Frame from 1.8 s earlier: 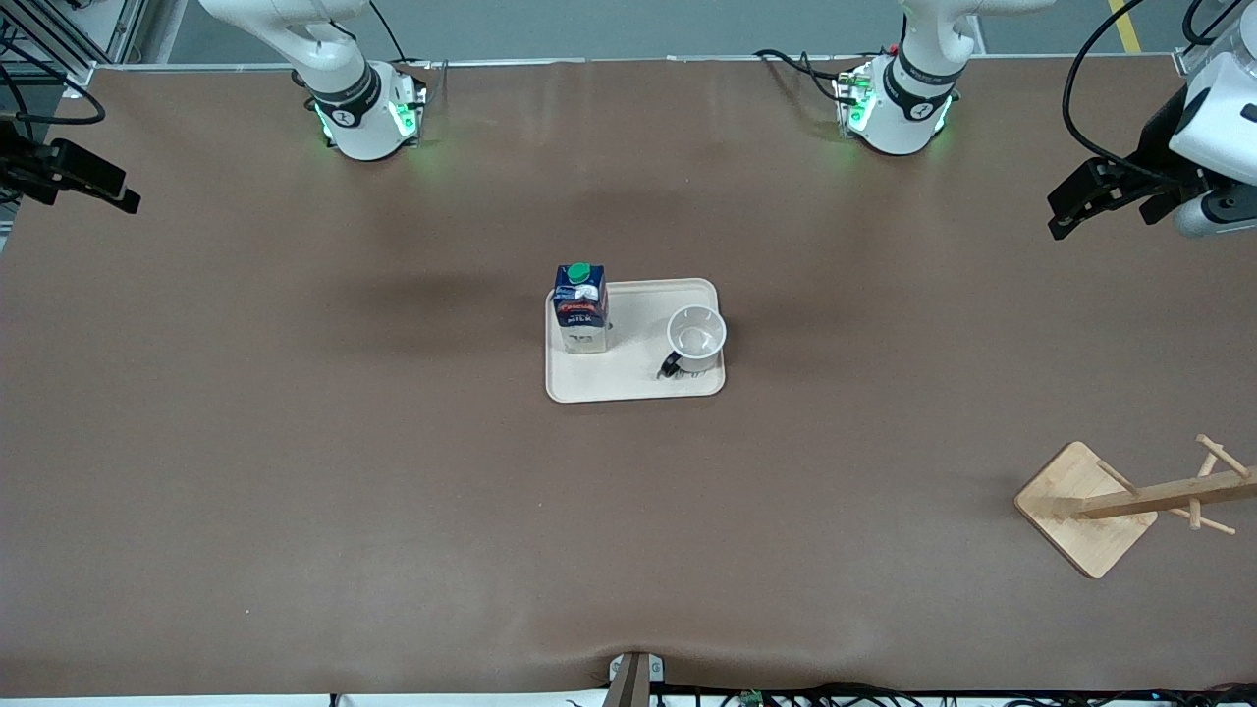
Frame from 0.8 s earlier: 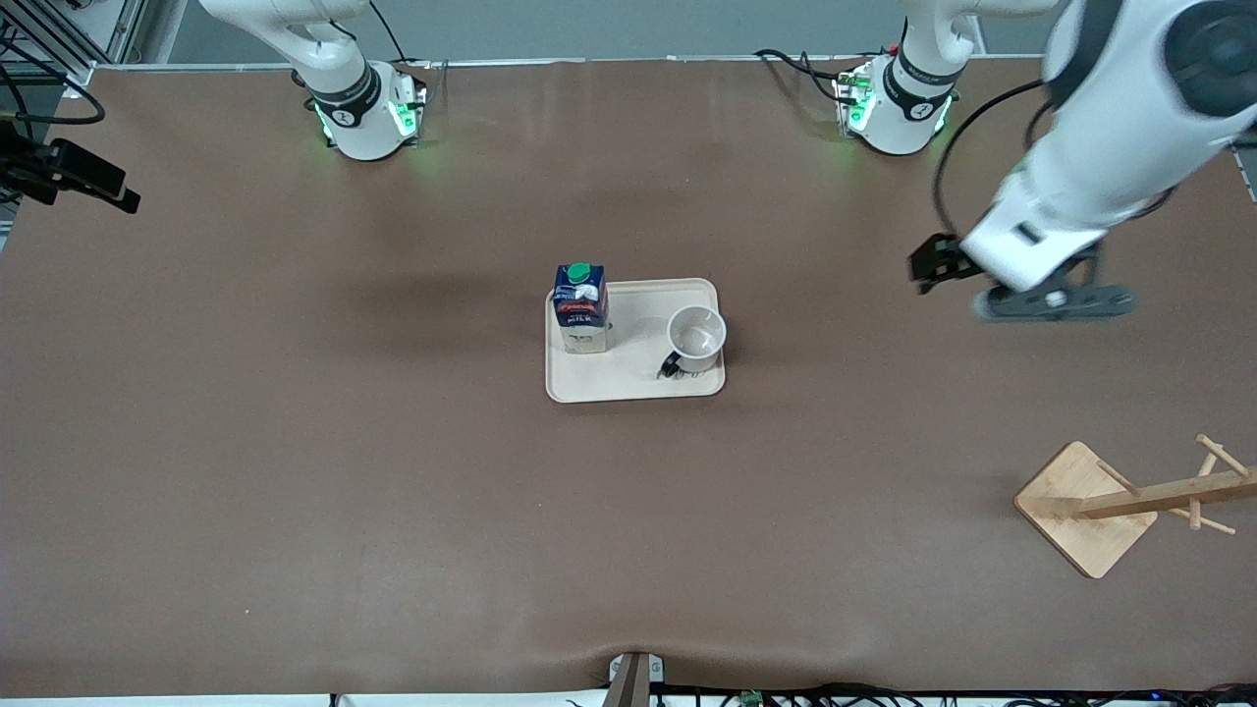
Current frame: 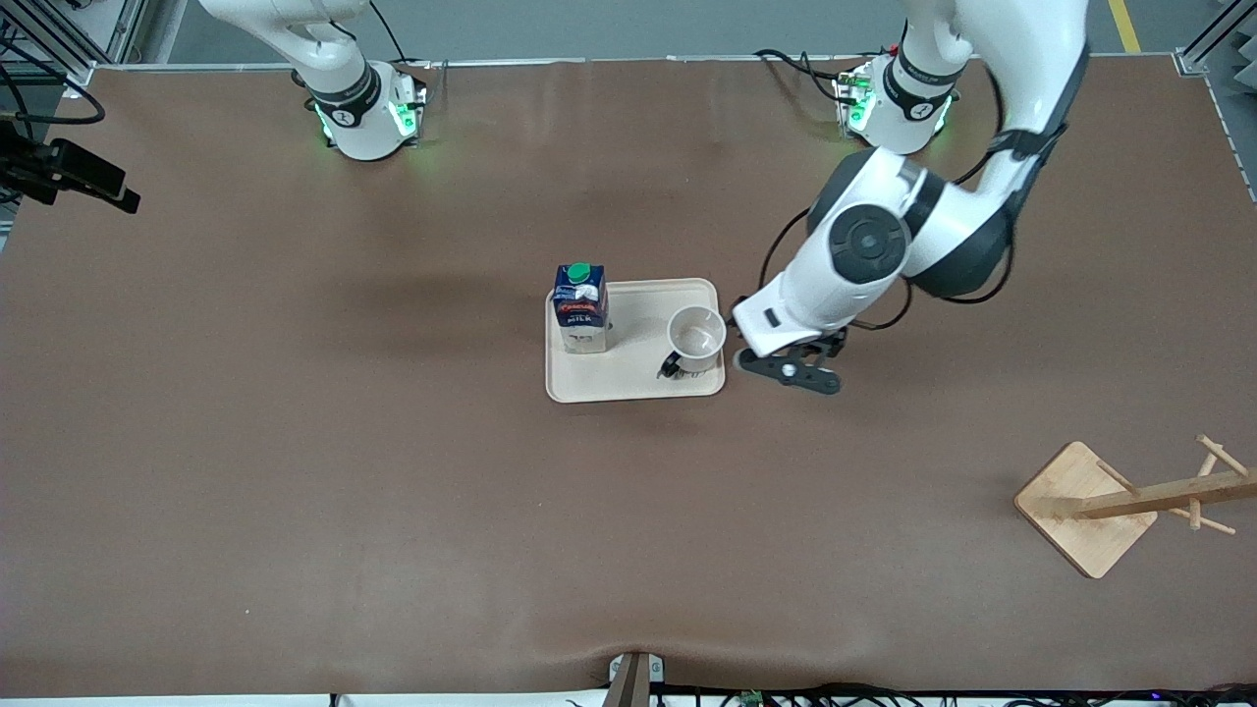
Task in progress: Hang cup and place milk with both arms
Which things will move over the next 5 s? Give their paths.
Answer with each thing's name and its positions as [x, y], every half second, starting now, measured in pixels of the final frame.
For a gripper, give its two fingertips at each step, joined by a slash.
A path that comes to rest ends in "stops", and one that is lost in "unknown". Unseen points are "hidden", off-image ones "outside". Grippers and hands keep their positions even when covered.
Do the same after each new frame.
white smiley mug: [693, 340] [693, 340] [693, 340] [696, 351] [762, 352] [913, 341] [1029, 348] [1119, 370] [1172, 394] [1174, 421] [1173, 473]
robot's left gripper: [740, 332]/[798, 349] [696, 341]/[746, 360] [695, 347]/[730, 363] [707, 364]/[710, 365] [747, 368]/[750, 369] [916, 343]/[920, 343] [1116, 347]/[1120, 347] [1190, 376]/[1194, 377] [1211, 397]/[1215, 398] [1228, 404]/[1232, 405] [1234, 412]/outside
robot's right gripper: [58, 197]/[134, 205] [58, 197]/[134, 205] [58, 197]/[134, 205] [58, 197]/[134, 205] [58, 197]/[134, 205] [57, 199]/[133, 206] [56, 200]/[133, 208] [56, 200]/[132, 208] [76, 217]/[151, 225] [96, 250]/[171, 256] [164, 277]/[231, 282]

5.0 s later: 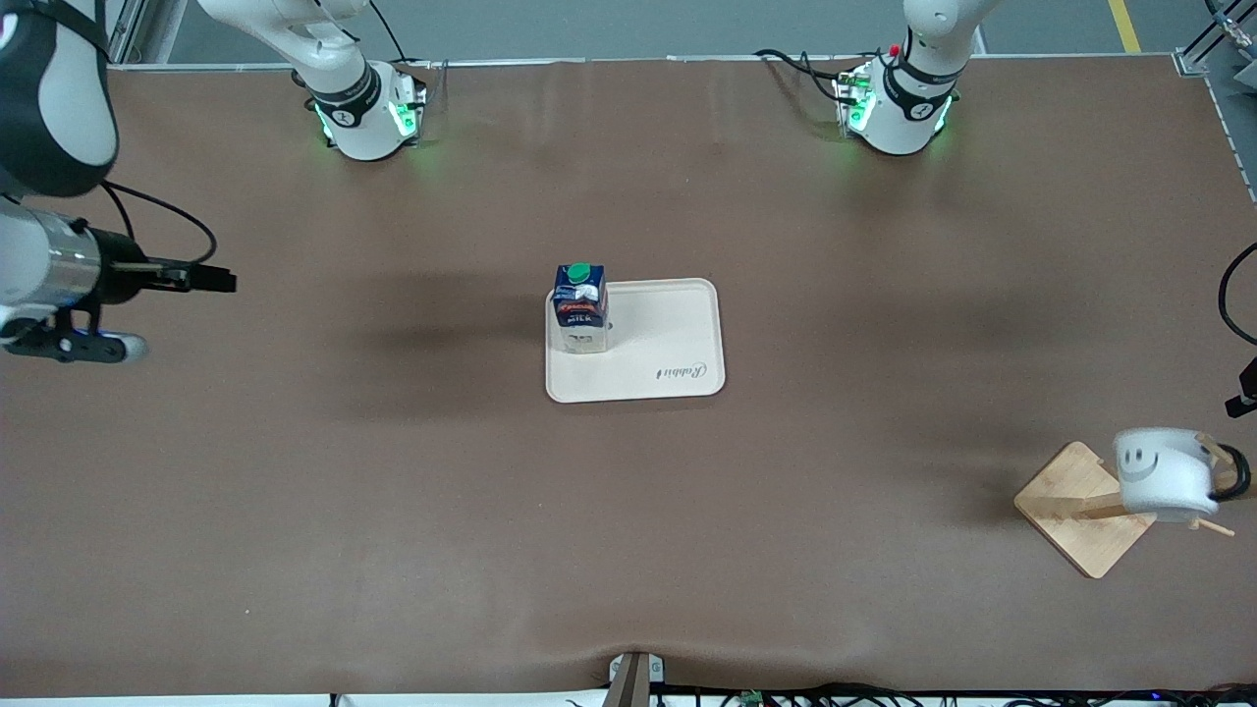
blue and white milk carton: [581, 308] [581, 308] [581, 308] [581, 308] [581, 308] [569, 308] [479, 311] [325, 322] [299, 322] [273, 322] [268, 315]
robot's left gripper: [1234, 412]/outside [1210, 392]/outside [1140, 339]/[1218, 334] [1134, 320]/[1216, 318] [1109, 279]/[1197, 279] [1037, 245]/[1122, 239] [1051, 235]/[1136, 226] [1063, 237]/[1147, 228] [1083, 238]/[1167, 230] stops
robot's right gripper: [164, 277]/[231, 282] [299, 265]/[365, 277] [444, 265]/[507, 275] [522, 273]/[582, 282] [546, 273]/[603, 283] [563, 281]/[605, 289] [462, 275]/[503, 286] [242, 300]/[277, 312] [210, 308]/[243, 317] [223, 302]/[254, 309] [221, 294]/[258, 303]

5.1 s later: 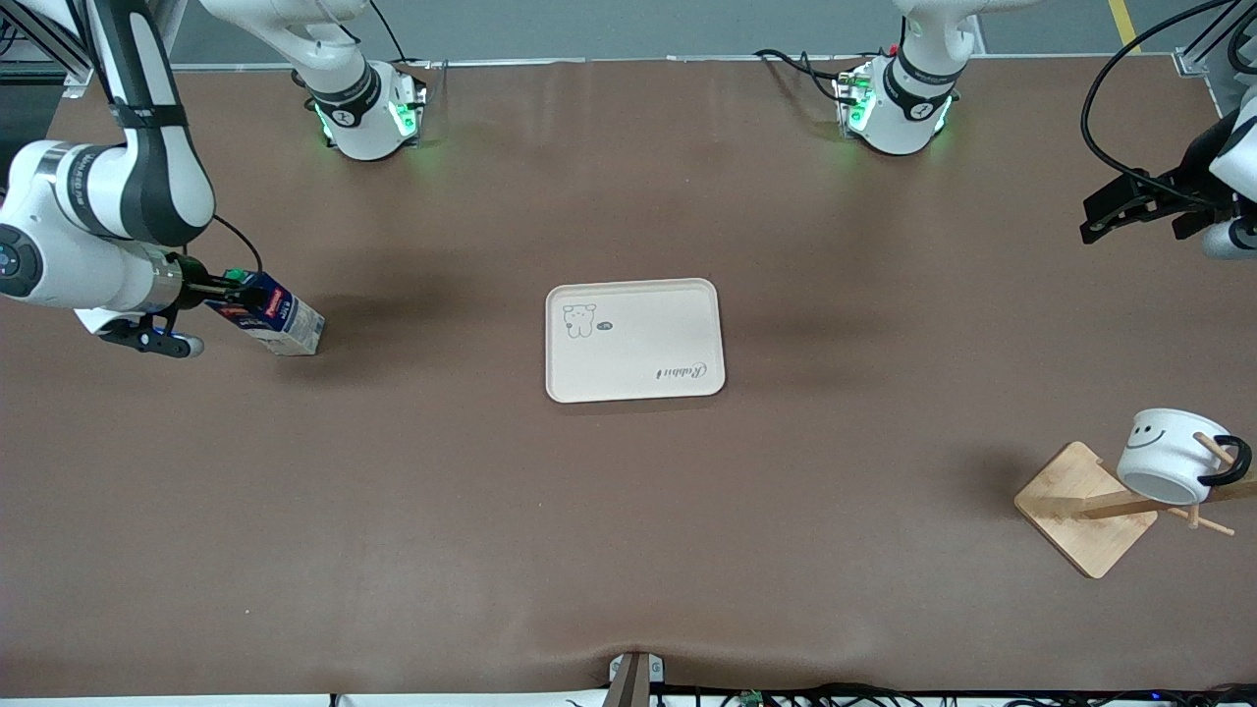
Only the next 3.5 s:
robot's left gripper: [1088, 236]/[1172, 232] [1091, 230]/[1176, 226] [1095, 221]/[1181, 216] [1100, 211]/[1187, 205] [1097, 209]/[1185, 204] [1097, 213]/[1184, 208] [1092, 220]/[1178, 216] [1090, 220]/[1176, 216]
robot's right gripper: [213, 282]/[261, 293] [151, 284]/[213, 295] [66, 295]/[140, 303] [72, 259]/[150, 265] outside/[63, 209] [24, 187]/[107, 191] [13, 186]/[96, 191] [12, 186]/[95, 191]

